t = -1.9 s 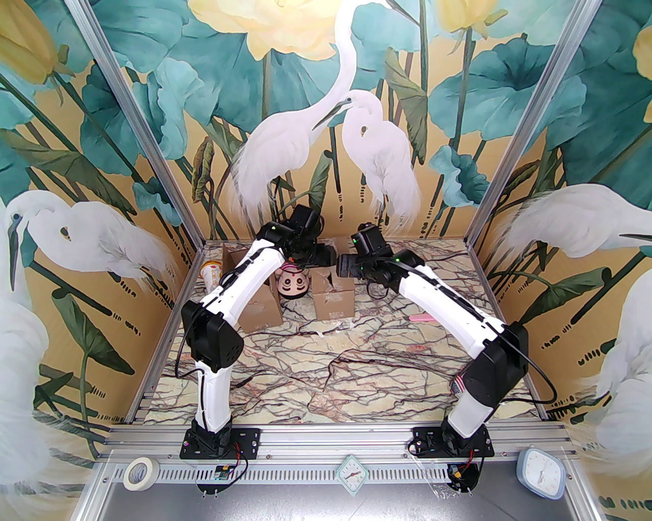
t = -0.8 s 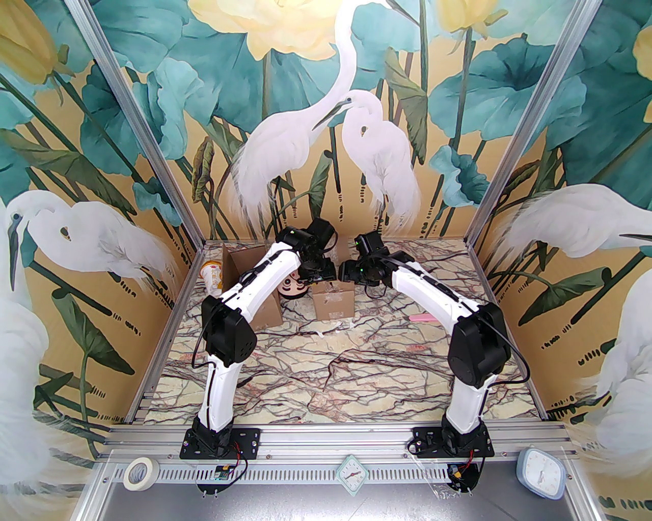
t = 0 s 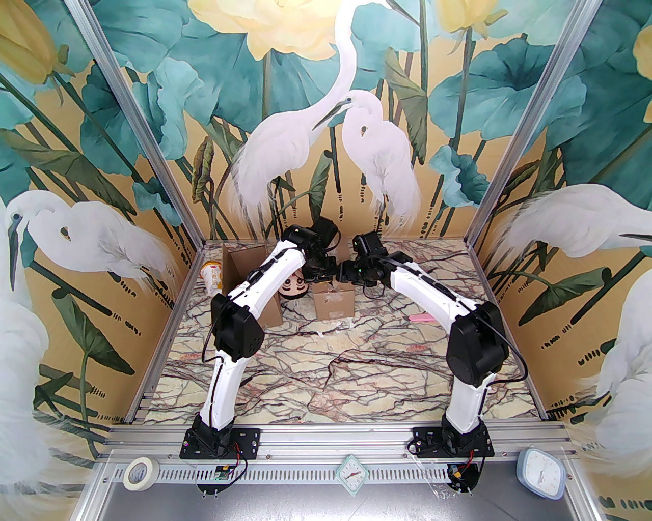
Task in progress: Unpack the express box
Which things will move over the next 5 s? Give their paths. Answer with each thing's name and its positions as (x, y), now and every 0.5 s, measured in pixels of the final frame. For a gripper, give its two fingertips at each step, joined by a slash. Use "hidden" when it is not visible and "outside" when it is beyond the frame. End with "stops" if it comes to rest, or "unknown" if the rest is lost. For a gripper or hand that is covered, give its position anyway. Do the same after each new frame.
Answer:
large open cardboard box: (252, 288) (248, 289) (241, 291) (232, 294) stops
doll with striped shirt: (292, 279) (290, 281) (285, 284) (279, 287) stops
right gripper: (339, 278)/(339, 272) (335, 279)/(335, 273) (330, 286)/(329, 279) (325, 294)/(323, 287) (333, 303)/(330, 297) (336, 302)/(333, 296) (343, 297)/(340, 291) stops

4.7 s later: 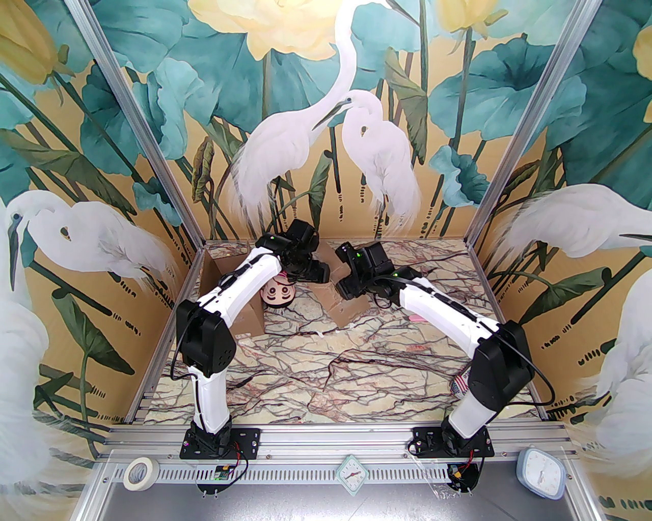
small taped cardboard box: (335, 288) (335, 287) (334, 290) (335, 293) (335, 294) (330, 293) (323, 294) (315, 297) (311, 298) (313, 298) (320, 299)
large open cardboard box: (232, 294) (232, 294) (232, 294) (232, 294) (232, 294) (232, 294) (231, 294) (225, 296) (219, 298) (215, 299) (214, 300)
doll with striped shirt: (279, 287) (279, 287) (279, 287) (278, 287) (277, 287) (277, 287) (275, 287) (270, 290) (267, 291) stops
left gripper: (329, 280)/(330, 273) (324, 273)/(324, 265) (344, 270)/(344, 262) (350, 284)/(351, 279) (342, 295)/(344, 289) (339, 296)/(341, 290) (335, 293)/(337, 288) (325, 295)/(327, 289) stops
right gripper: (340, 295)/(337, 288) (341, 293)/(338, 286) (345, 295)/(344, 287) (361, 293)/(361, 285) (355, 286)/(355, 278) (347, 281)/(347, 275) (336, 285)/(336, 278) (328, 288)/(328, 281) (323, 290)/(323, 283) (324, 292)/(324, 284) (327, 295)/(325, 288)

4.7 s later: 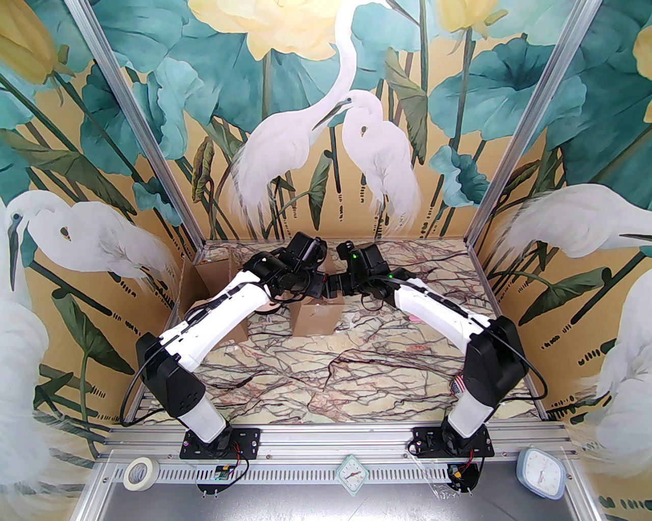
small taped cardboard box: (317, 297) (321, 300) (315, 301) (311, 304) (310, 306) (326, 304) (345, 308) (343, 309) stops
left gripper: (324, 294)/(326, 288) (323, 297)/(325, 291) (329, 299)/(331, 293) (322, 301)/(324, 295) (312, 305)/(314, 298) (327, 298)/(329, 292) (335, 307)/(338, 302) (346, 314)/(350, 309) (345, 316)/(349, 312) (344, 318)/(348, 314) (341, 320)/(345, 315)
right gripper: (326, 292)/(325, 285) (328, 296)/(326, 290) (331, 293)/(330, 287) (325, 293)/(325, 286) (317, 296)/(317, 288) (335, 290)/(335, 282) (350, 301)/(351, 294) (364, 298)/(366, 291) (357, 294)/(359, 286) (350, 289)/(351, 282) (349, 290)/(350, 283)

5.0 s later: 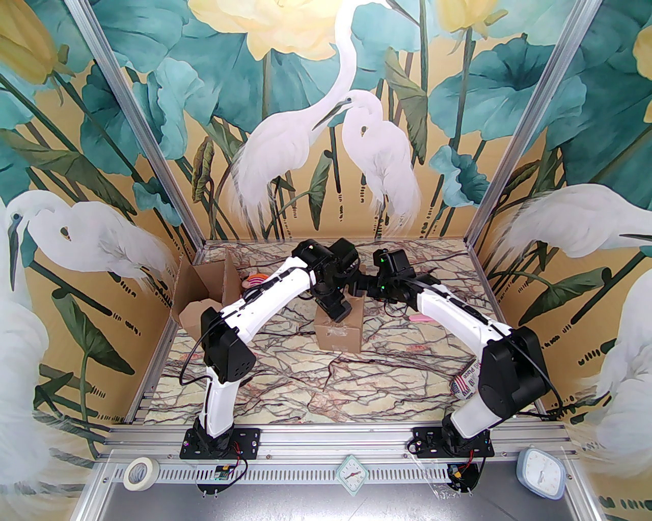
small taped cardboard box: (340, 310) (338, 309) (337, 307) (336, 306) (333, 302) (331, 301) stops
left gripper: (341, 320)/(345, 315) (337, 316)/(341, 312) (331, 310)/(335, 306) (324, 304)/(328, 300) (321, 300)/(325, 295) (323, 297)/(326, 291) (326, 299)/(329, 293) (329, 302)/(333, 297) (327, 307)/(331, 302) (319, 304)/(323, 300) (315, 305)/(320, 301)
right gripper: (349, 290)/(350, 283) (348, 290)/(349, 283) (347, 289)/(348, 282) (345, 287)/(346, 280) (342, 285)/(343, 278) stops

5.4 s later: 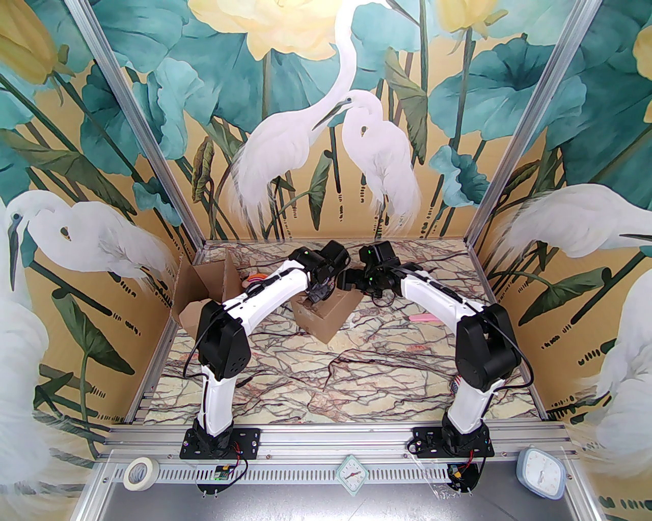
small taped cardboard box: (327, 302) (328, 298) (328, 296) (332, 295) (336, 296) (338, 295) (340, 293) (341, 292) (345, 285) stops
brown plush toy: hidden hidden (324, 292) (329, 293) (333, 295) (335, 294) (337, 292) (338, 291) (344, 285) stops
left gripper: (311, 302)/(315, 299) (314, 291)/(318, 286) (312, 284)/(314, 278) (316, 283)/(317, 277) (318, 285)/(319, 278) (319, 285)/(319, 279) (319, 284)/(319, 278) (319, 284)/(319, 278) (330, 282)/(330, 276) (334, 280)/(335, 274) (337, 284)/(338, 278)
right gripper: (337, 284)/(338, 278) (336, 279)/(337, 273) (340, 281)/(341, 275) (345, 277)/(346, 271) (333, 274)/(334, 267) (341, 273)/(341, 266) (354, 273)/(355, 266) (368, 273)/(369, 266) (353, 251)/(354, 243) (342, 269)/(342, 258) (342, 282)/(342, 267)

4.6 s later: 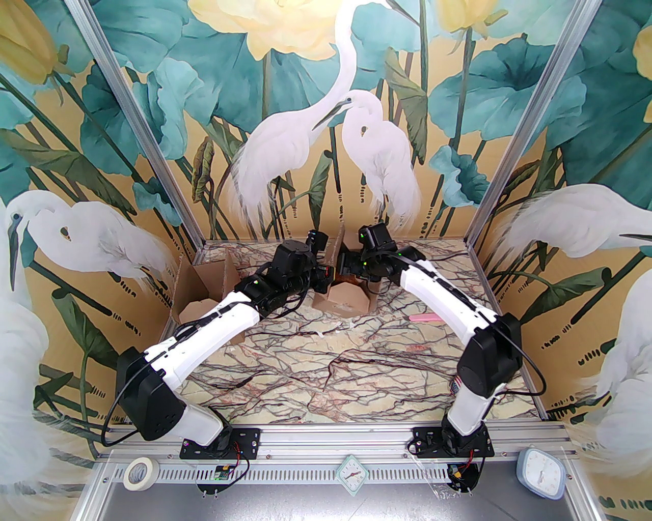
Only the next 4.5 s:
small taped cardboard box: (347, 281) (346, 285) (341, 284) (350, 285) (364, 285) (367, 276) (337, 288) (346, 288) (339, 287) (339, 287)
brown plush toy: (347, 282) (347, 284) (343, 282) (348, 278) (348, 251) (370, 243) (386, 205) (390, 276) (381, 309) (383, 310)
left gripper: (335, 280)/(336, 274) (337, 285)/(338, 279) (326, 286)/(327, 280) (320, 285)/(320, 279) (329, 280)/(329, 274) (333, 275)/(332, 269) (319, 284)/(319, 278) (333, 281)/(332, 274) (298, 297)/(297, 289) (262, 325)/(262, 317)
right gripper: (339, 273)/(339, 262) (342, 284)/(342, 269) (336, 280)/(337, 271) (344, 267)/(345, 259) (354, 231)/(357, 225) (379, 226)/(383, 221) (400, 194)/(406, 189) (395, 270)/(398, 262) (388, 295)/(392, 281) (408, 319)/(410, 305)

